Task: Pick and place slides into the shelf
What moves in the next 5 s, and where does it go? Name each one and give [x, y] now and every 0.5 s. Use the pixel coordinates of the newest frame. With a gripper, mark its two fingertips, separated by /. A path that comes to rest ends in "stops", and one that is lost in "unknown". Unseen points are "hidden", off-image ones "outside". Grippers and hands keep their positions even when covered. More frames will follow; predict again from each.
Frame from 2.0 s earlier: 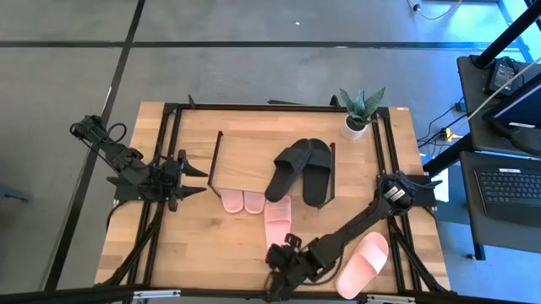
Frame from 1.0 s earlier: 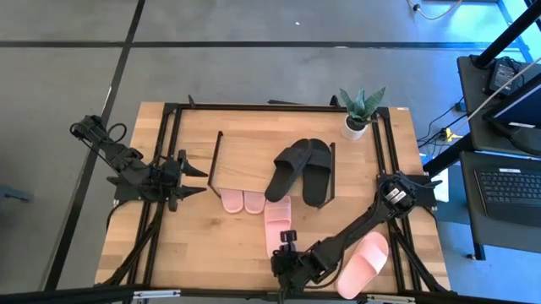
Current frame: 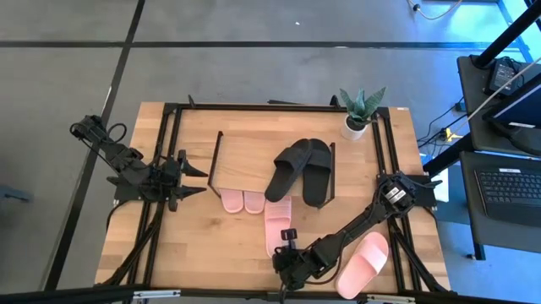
pink slide: [278, 225] [279, 222] [279, 212] [279, 198] [279, 192] stops
pink slide: [363, 265] [363, 265] [363, 265] [363, 265] [363, 265] [363, 265] [363, 265] [363, 265] [363, 265] [362, 265] [343, 269]
robot's right gripper: [277, 258]/[277, 256] [276, 256]/[276, 255] [275, 239]/[275, 238] [274, 222]/[274, 221] [273, 218]/[273, 216] [272, 223]/[273, 215] [286, 258]/[289, 248] [348, 277]/[356, 271] [364, 274]/[372, 268] [371, 261]/[378, 256] [354, 258]/[354, 258]

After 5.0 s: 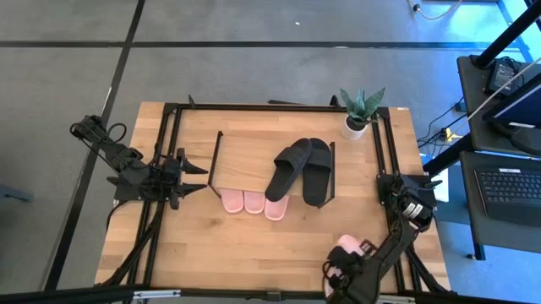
pink slide: [343, 269] [312, 249] [304, 229] stops
robot's left gripper: [209, 173]/[208, 186] [209, 173]/[208, 186] [209, 173]/[208, 186] [209, 174]/[208, 186] [209, 173]/[208, 186] [209, 174]/[208, 186] [209, 174]/[208, 186] [214, 176]/[210, 189] [265, 173]/[264, 186] [299, 160]/[296, 172] [308, 168]/[306, 177]
robot's right gripper: [354, 258]/[354, 258] [319, 231]/[319, 230] [308, 213]/[308, 213] [304, 219]/[306, 216] [303, 224]/[307, 217] stops

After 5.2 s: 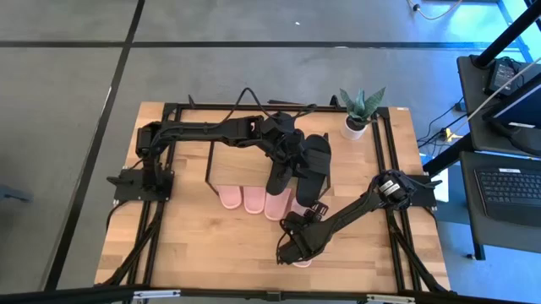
black slide: [314, 170] [314, 170] [314, 169] [314, 168] [314, 166] [314, 164] [314, 162] stops
robot's left gripper: [309, 167]/[307, 177] [310, 167]/[309, 177] [310, 167]/[309, 177] [310, 165]/[309, 175] [310, 165]/[309, 175] [311, 159]/[311, 169] [313, 153]/[314, 163] [310, 143]/[312, 153] [274, 147]/[273, 159] [242, 183]/[237, 196] [224, 189]/[222, 200]
robot's right gripper: [302, 224]/[307, 217] [302, 225]/[307, 216] [301, 227]/[308, 215] [297, 233]/[304, 220] [308, 248]/[315, 233] [322, 266]/[331, 254] [323, 268]/[333, 255] [322, 268]/[333, 255] [321, 266]/[331, 254] [305, 269]/[313, 254] [300, 276]/[307, 262]

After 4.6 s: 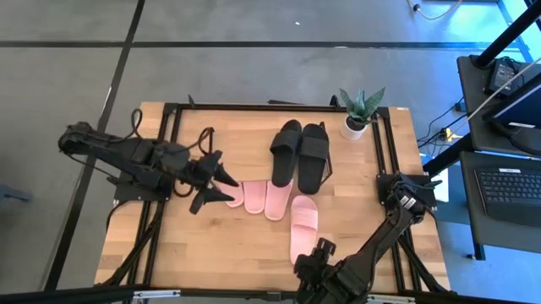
pink slide: [279, 191] [279, 191] [279, 191] [279, 191] [279, 190] [278, 187] [277, 184] [276, 179] stops
pink slide: [303, 231] [303, 231] [303, 231] [303, 231] [304, 228] [304, 217] [304, 205] [303, 191] [302, 181] stops
robot's left gripper: [239, 186]/[235, 199] [221, 189]/[220, 199] [217, 195]/[214, 206] [217, 195]/[214, 206] [216, 195]/[214, 206] [217, 192]/[215, 203] stops
robot's right gripper: [300, 274]/[307, 259] [300, 277]/[306, 263] [304, 270]/[309, 256] [294, 269]/[297, 255] [294, 265]/[295, 258] [303, 246]/[303, 245] [296, 229]/[296, 228] [296, 210]/[296, 210] [294, 204]/[295, 202] [294, 206]/[296, 201] [292, 217]/[295, 208]

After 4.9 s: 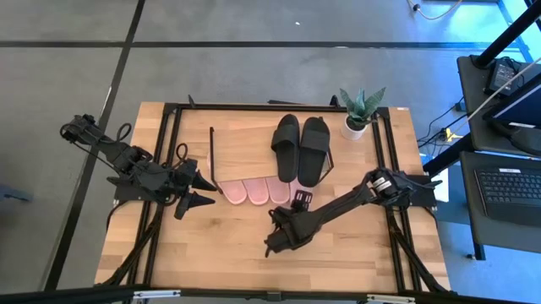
robot's left gripper: [217, 191]/[216, 202] [217, 191]/[216, 202] [218, 187]/[217, 198] [219, 173]/[221, 184] stops
robot's right gripper: [293, 215]/[296, 206] [284, 228]/[288, 216] [284, 186]/[287, 174] [282, 149]/[287, 139] [287, 147]/[291, 136] [286, 148]/[290, 139] [289, 139]/[289, 138] [289, 133]/[289, 132] [281, 134]/[281, 134] [278, 141]/[278, 141] [283, 145]/[283, 145]

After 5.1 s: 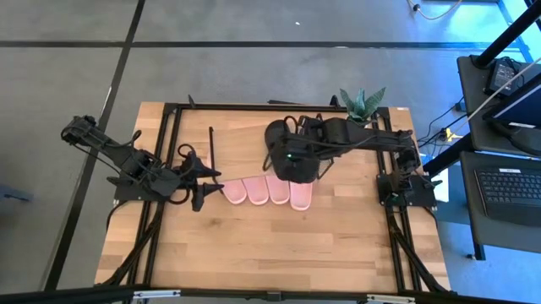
robot's right gripper: [288, 150]/[288, 150] [292, 178]/[292, 177] [294, 183]/[293, 177] [294, 189]/[293, 175] [289, 187]/[287, 177] [289, 186]/[288, 181] [283, 185]/[282, 181] [276, 178]/[276, 174] [275, 183]/[275, 179] [297, 150]/[299, 146] [298, 149]/[301, 136]

